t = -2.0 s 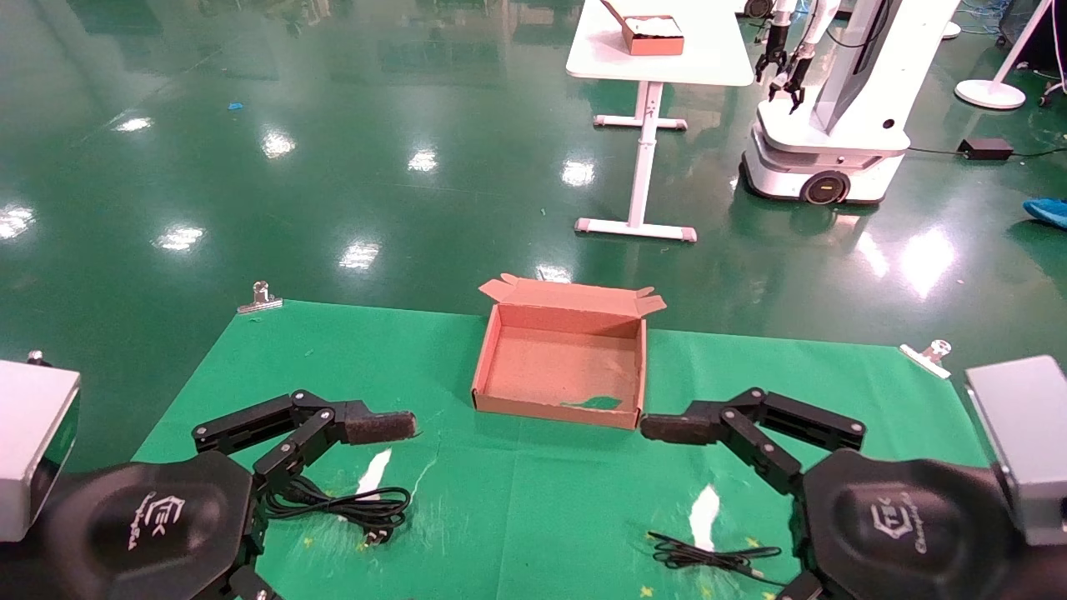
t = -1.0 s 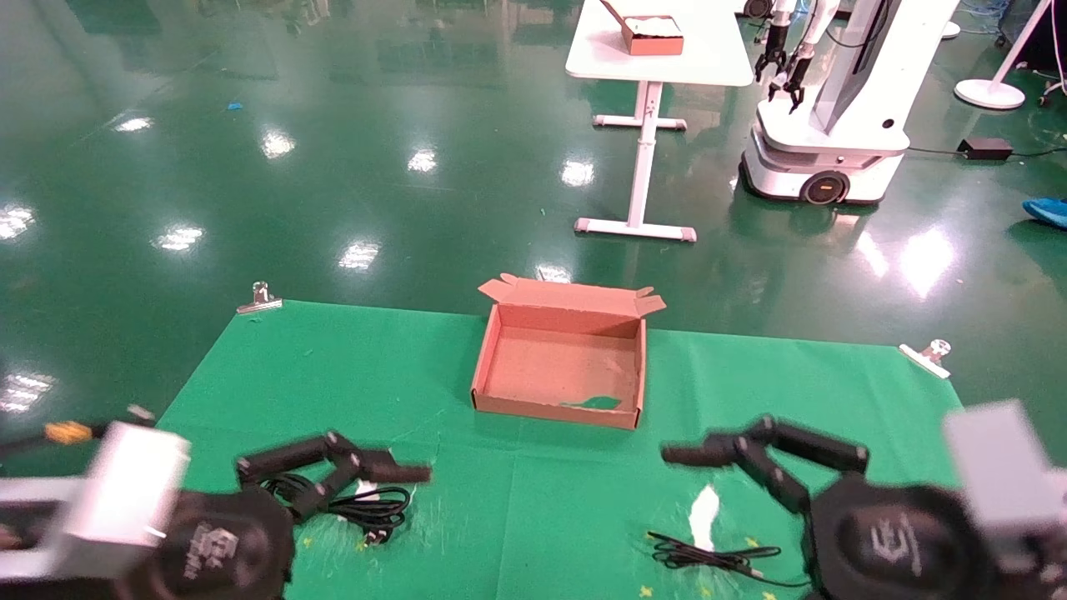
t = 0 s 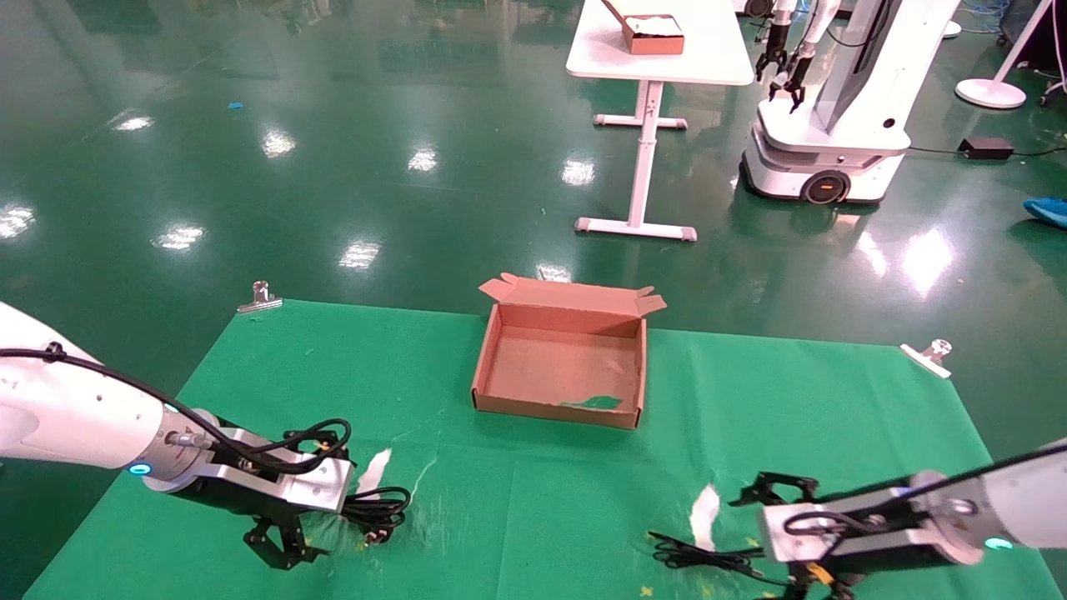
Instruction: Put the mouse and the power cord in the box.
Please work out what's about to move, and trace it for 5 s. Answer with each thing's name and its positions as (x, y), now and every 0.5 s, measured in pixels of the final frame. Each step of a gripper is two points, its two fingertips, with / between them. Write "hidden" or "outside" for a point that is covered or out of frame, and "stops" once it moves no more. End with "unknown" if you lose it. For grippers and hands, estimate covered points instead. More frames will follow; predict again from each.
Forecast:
black coiled power cord: (340, 505) (340, 505) (340, 505) (340, 505) (342, 517) (345, 515) (447, 307) (383, 147) (348, 312) (457, 334) (565, 356)
black wired mouse: (845, 562) (845, 562) (845, 562) (845, 562) (842, 558) (847, 547) (714, 360) (572, 355) (580, 382) stops
robot's left gripper: (330, 546)/(355, 479) (317, 544)/(341, 479) (313, 547)/(337, 484) (321, 540)/(339, 492) (329, 527)/(337, 505) (358, 500)/(359, 491) (434, 301)/(430, 294) (396, 188)/(390, 181) (373, 301)/(369, 294) (476, 324)/(474, 316) (566, 350)/(565, 341)
robot's right gripper: (749, 573)/(735, 500) (737, 567)/(723, 496) (740, 566)/(725, 498) (733, 557)/(722, 507) (725, 543)/(721, 522) (734, 484)/(733, 477) (715, 289)/(717, 282) (599, 284)/(601, 278) (589, 328)/(592, 322) (656, 246)/(664, 230) (702, 180)/(721, 130)

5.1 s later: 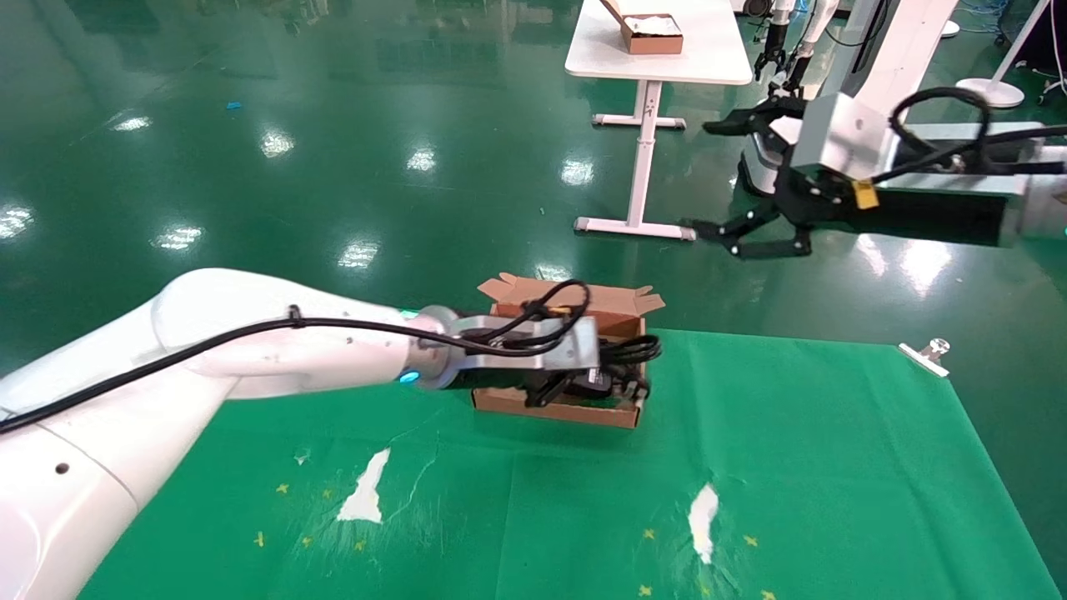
black coiled power cord: (587, 360) (570, 307) (568, 353) stops
robot's left gripper: (569, 351)/(570, 342) (567, 310)/(567, 301) (569, 333)/(568, 317) (572, 404)/(561, 363) (554, 446)/(530, 378) (493, 493)/(471, 396) (402, 596)/(401, 447) outside/(396, 451) (400, 598)/(399, 449) stops
robot's right gripper: (704, 185)/(725, 127) (729, 194)/(755, 114) (724, 195)/(752, 111) (699, 235)/(732, 152) (677, 298)/(710, 212) (660, 401)/(685, 300) (651, 565)/(660, 423) (651, 593)/(657, 442) (651, 578)/(659, 433) stops

